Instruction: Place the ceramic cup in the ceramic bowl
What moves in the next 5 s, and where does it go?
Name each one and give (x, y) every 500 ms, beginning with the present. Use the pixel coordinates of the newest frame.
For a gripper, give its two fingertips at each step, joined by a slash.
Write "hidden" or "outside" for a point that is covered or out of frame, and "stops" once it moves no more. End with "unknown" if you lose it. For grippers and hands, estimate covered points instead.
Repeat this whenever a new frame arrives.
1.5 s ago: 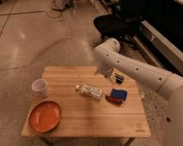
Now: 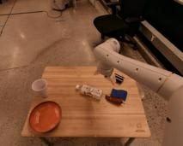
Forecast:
translucent white cup: (40, 88) (40, 88) (40, 88) (40, 88) (40, 88) (40, 88) (40, 88) (40, 88) (40, 90) (37, 93) (32, 92)
robot's right gripper: (111, 83)/(94, 75) (111, 83)/(94, 75) (100, 85)/(82, 79) (83, 87)/(64, 82) (65, 86)/(46, 82) (59, 87)/(40, 85) (58, 87)/(39, 85) (57, 89)/(39, 87) (49, 92)/(42, 91) (43, 94)/(42, 94) (40, 93)/(39, 93)

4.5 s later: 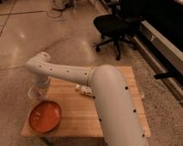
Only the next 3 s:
translucent white cup: (37, 93) (32, 92) (41, 92) (44, 100) (47, 107) (42, 113) (43, 112)
robot's right gripper: (43, 94)/(42, 94) (40, 93)/(39, 93) (49, 93)/(48, 93) (58, 98)/(56, 98) (57, 107)/(55, 106) (55, 113)/(43, 112) (57, 111)/(35, 110)

